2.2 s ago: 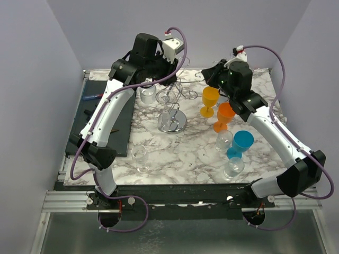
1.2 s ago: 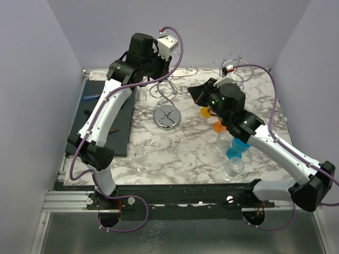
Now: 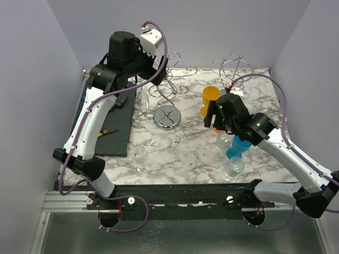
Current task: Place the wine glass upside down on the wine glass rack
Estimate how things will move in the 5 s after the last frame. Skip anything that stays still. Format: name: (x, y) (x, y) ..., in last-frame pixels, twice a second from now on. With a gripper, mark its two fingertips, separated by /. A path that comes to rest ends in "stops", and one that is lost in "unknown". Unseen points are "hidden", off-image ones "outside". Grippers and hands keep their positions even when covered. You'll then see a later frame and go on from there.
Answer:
ribbed clear goblet: (224, 143) (224, 143) (224, 143) (214, 127) (204, 102) (196, 87) (189, 81) (185, 79) (182, 76) (176, 90) (168, 107)
robot's left gripper: (148, 61)/(166, 73) (144, 60)/(162, 74) (143, 60)/(162, 74) (141, 60)/(160, 75) (147, 72)/(163, 87) (158, 80)/(171, 96) (165, 79)/(178, 93) (171, 75)/(182, 84) (175, 77)/(178, 80) (165, 75)/(165, 76) (159, 98)/(159, 99)
robot's right gripper: (205, 119)/(222, 122) (210, 130)/(227, 132) (210, 131)/(220, 133) (208, 124)/(209, 125) (204, 97)/(206, 98) (192, 83)/(194, 83) (187, 76)/(188, 77) (188, 76)/(189, 76) (185, 78)/(187, 78) (186, 96)/(196, 95) (183, 108)/(190, 101)

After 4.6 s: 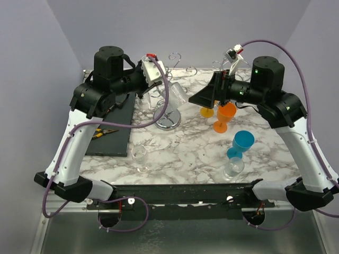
ribbed clear goblet: (174, 93) (166, 110) (167, 108) (169, 105) (169, 101) (166, 100) (164, 99) (161, 98) (158, 99) (156, 100) (155, 102)
robot's left gripper: (162, 80)/(162, 81) (159, 96)/(159, 97) (159, 94)/(159, 94) (159, 85)/(161, 101) (149, 76)/(157, 103) (143, 75)/(155, 101) (144, 75)/(157, 98) (145, 74)/(158, 96) stops
robot's right gripper: (190, 99)/(200, 95) (175, 112)/(180, 103) (158, 126)/(164, 115) (160, 121)/(167, 112) (160, 116)/(170, 109) (156, 111)/(166, 105) (153, 109)/(163, 103) (148, 109)/(159, 103) (145, 106)/(156, 99) (142, 108)/(154, 100) (142, 108)/(153, 100)

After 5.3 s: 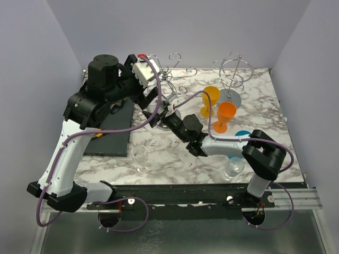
ribbed clear goblet: (156, 103) (157, 103) (157, 103) (156, 102) (156, 102) (156, 102) (156, 102) (156, 102) (155, 102) (152, 100) (150, 99)
clear champagne flute: hidden hidden hidden hidden hidden (141, 94) (141, 94) (141, 94) (140, 92) (142, 87) (143, 83)
robot's left gripper: (145, 73)/(158, 93) (144, 73)/(158, 93) (143, 73)/(157, 93) (143, 73)/(157, 93) (146, 72)/(162, 90) (154, 72)/(167, 84) (155, 71)/(161, 77) (158, 68)/(164, 73) (160, 71)/(165, 75) stops
robot's right gripper: (143, 110)/(155, 101) (146, 111)/(158, 102) (145, 113)/(161, 101) (159, 115)/(175, 103) (192, 117)/(213, 116) (199, 85)/(216, 87) (190, 58)/(204, 60) (188, 72)/(195, 73) (190, 73)/(193, 73) (194, 78)/(197, 79) (194, 81)/(196, 82)

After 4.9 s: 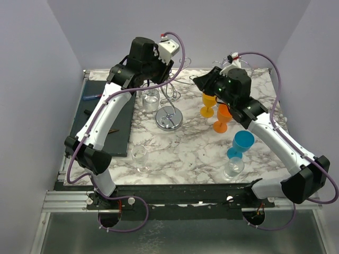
tall clear wine glass: (140, 158) (140, 158) (140, 158) (140, 158) (140, 158) (143, 157) (145, 157) (164, 137) (182, 118) (188, 108) (183, 106)
robot's left gripper: (162, 71)/(167, 75) (162, 71)/(167, 76) (154, 67)/(167, 79) (135, 70)/(153, 87) (129, 74)/(149, 89) (123, 68)/(146, 80) (121, 65)/(144, 78) (120, 60)/(144, 73) (131, 70)/(151, 86) (144, 89)/(159, 105) (150, 94)/(164, 108)
robot's right gripper: (194, 80)/(197, 81) (194, 83)/(196, 84) (192, 81)/(204, 83) (158, 112)/(173, 104) (146, 139)/(159, 129) (141, 151)/(150, 142) (149, 147)/(149, 146) (176, 126)/(177, 126) (200, 114)/(201, 114) (200, 102)/(201, 101) (206, 97)/(207, 97)

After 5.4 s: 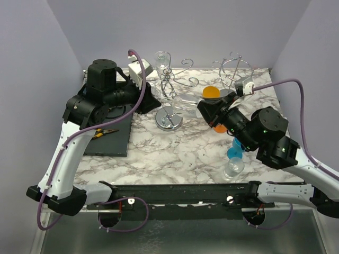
tall clear wine glass: (179, 104) (175, 107) (161, 126) (161, 124) (160, 123) (173, 116) (187, 105) (180, 101) (172, 103) (173, 107) (174, 110)
robot's left gripper: (157, 99)/(162, 104) (153, 90)/(154, 92) (145, 98)/(146, 101) (144, 100)/(144, 102) (145, 100)/(146, 102) (141, 84)/(151, 111) (138, 87)/(152, 110) (135, 88)/(150, 110) (133, 88)/(149, 109) (133, 86)/(149, 106) (133, 84)/(149, 103)
robot's right gripper: (196, 99)/(197, 98) (186, 118)/(204, 106) (186, 133)/(199, 116) (153, 139)/(164, 121) (149, 141)/(156, 128) (164, 133)/(175, 123) (177, 121)/(189, 114) (169, 117)/(181, 110) (161, 118)/(171, 110) (162, 122)/(171, 112) (164, 125)/(173, 115)

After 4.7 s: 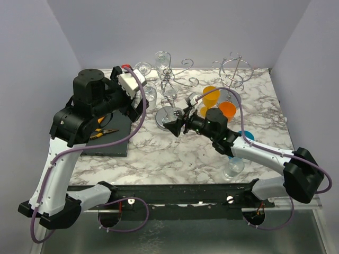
ribbed clear goblet: (148, 97) (148, 97) (148, 97) (148, 97) (148, 97) (148, 97) (148, 96) (147, 91) (146, 86) (146, 80) (148, 74)
tall clear wine glass: (174, 110) (174, 110) (173, 105) (172, 104) (171, 104) (171, 105) (170, 106) (167, 104) (161, 100) (154, 97) (146, 95)
small clear goblet: (162, 61) (162, 61) (162, 61) (162, 61) hidden hidden hidden hidden (178, 62) stops
robot's left gripper: (133, 85)/(149, 105) (132, 79)/(149, 98) (136, 67)/(154, 83) (144, 66)/(157, 78) (151, 68)/(161, 78) (156, 71)/(164, 81) (161, 70)/(168, 77) (163, 67)/(169, 73) (163, 66)/(168, 72) (162, 65)/(166, 70) (155, 64)/(163, 72)
robot's right gripper: (164, 124)/(173, 114) (163, 126)/(173, 116) (171, 122)/(183, 112) (187, 81)/(202, 77) (192, 58)/(206, 59) (186, 57)/(194, 59) (187, 59)/(188, 60) (193, 62)/(194, 62) (196, 65)/(197, 65) (193, 69)/(198, 70) (189, 73)/(199, 74)

